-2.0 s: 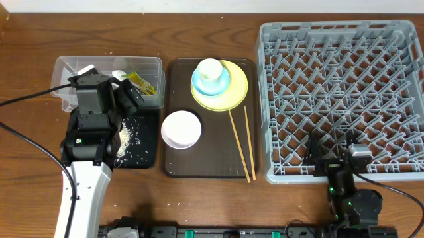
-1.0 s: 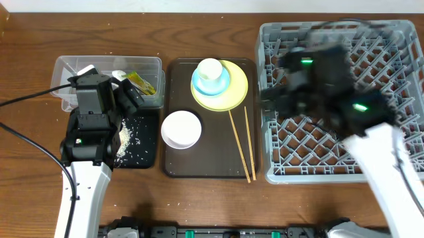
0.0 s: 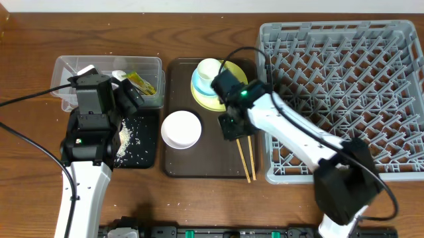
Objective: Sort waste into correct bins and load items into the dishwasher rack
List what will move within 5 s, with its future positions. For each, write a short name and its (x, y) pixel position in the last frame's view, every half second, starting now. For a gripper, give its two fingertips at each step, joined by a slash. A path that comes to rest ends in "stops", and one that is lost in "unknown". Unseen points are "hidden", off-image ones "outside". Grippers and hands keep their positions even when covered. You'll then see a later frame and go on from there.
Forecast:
wooden chopstick: (239, 146) (239, 146) (239, 146) (238, 147) (254, 113) (295, 78) (299, 76) (292, 81) (283, 88) stops
robot's right gripper: (231, 135)/(238, 133) (235, 141)/(242, 139) (236, 151)/(242, 149) (240, 155)/(240, 155) (247, 115)/(247, 115) (299, 75)/(299, 75) (299, 77)/(299, 77) (291, 81)/(291, 81) (286, 85)/(295, 85) (259, 90)/(268, 88) (237, 124)/(247, 121)

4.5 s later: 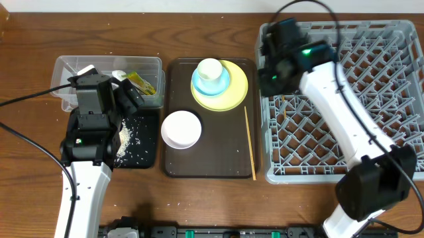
wooden chopstick: (250, 143) (250, 143) (250, 143) (250, 143) (250, 143) (250, 143) (249, 143) (249, 144) (269, 121) (303, 83) (307, 73)
robot's right gripper: (259, 90)/(268, 88) (237, 124)/(247, 121) (248, 147)/(255, 146) (244, 154)/(250, 152) (242, 151)/(248, 149) (245, 150)/(251, 149) (247, 153)/(253, 152) (250, 153)/(250, 153) (251, 127)/(251, 127) (304, 90)/(304, 90) (305, 84)/(305, 84)

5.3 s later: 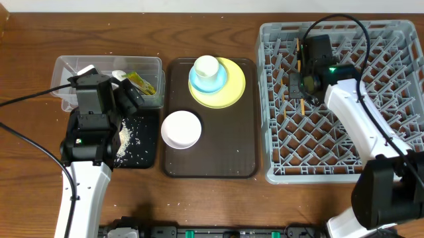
wooden chopstick: (300, 77) (299, 76) (298, 79) (293, 91) stops
white bowl: (181, 130) (181, 130) (181, 130) (181, 130) (181, 130) (181, 130) (182, 130) (186, 131) (190, 132) (196, 133) (203, 135)
robot's right gripper: (300, 87)/(300, 87) (300, 86)/(300, 86) (300, 85)/(300, 85) (296, 88)/(303, 88) (289, 83)/(296, 82) (222, 101)/(227, 98) (188, 134)/(195, 122) (176, 138)/(180, 130) (203, 136)/(204, 134) (215, 126)/(219, 123) (188, 145)/(195, 136)

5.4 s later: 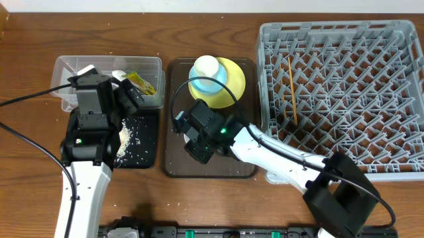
white bowl: (203, 135) (203, 135) (205, 136) (211, 135) (216, 134) (218, 134) (215, 107) (229, 75) (254, 45) (282, 30) (274, 45)
robot's right gripper: (190, 151)/(197, 142) (195, 154)/(201, 146) (200, 156)/(205, 149) (206, 157)/(211, 152) (208, 153)/(210, 151) (210, 151)/(210, 151) (199, 127)/(199, 127) (223, 79)/(223, 79) (280, 29)/(280, 29) (286, 26)/(286, 26) (279, 39)/(279, 39)

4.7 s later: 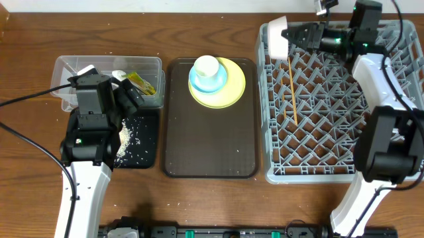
white bowl: (278, 38) (274, 45) (274, 46) (276, 47) (279, 47) (279, 48) (279, 48) (283, 51) (286, 52) stops
robot's right gripper: (282, 34)/(282, 34) (279, 39)/(279, 39) (285, 43)/(285, 43) (296, 40)/(297, 41) (316, 39)/(316, 39) (290, 41)/(290, 41) (274, 55)/(274, 55) (289, 53)/(289, 53) (249, 63)/(259, 58) (203, 80)/(210, 71) (193, 80)/(202, 67)

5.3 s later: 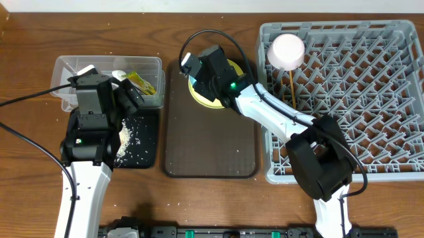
white cup: hidden hidden hidden hidden (269, 75) (265, 77) (265, 76) (267, 74) (278, 71) (282, 85) (286, 97)
robot's right gripper: (198, 82)/(206, 70) (209, 82)/(209, 81) (209, 85)/(209, 85) (246, 76)/(246, 76) (269, 76)/(269, 76) (269, 76)/(269, 76) (268, 80)/(268, 80) (272, 85)/(272, 85) (286, 98)/(286, 98) (295, 98)/(295, 98) (290, 85)/(290, 85)

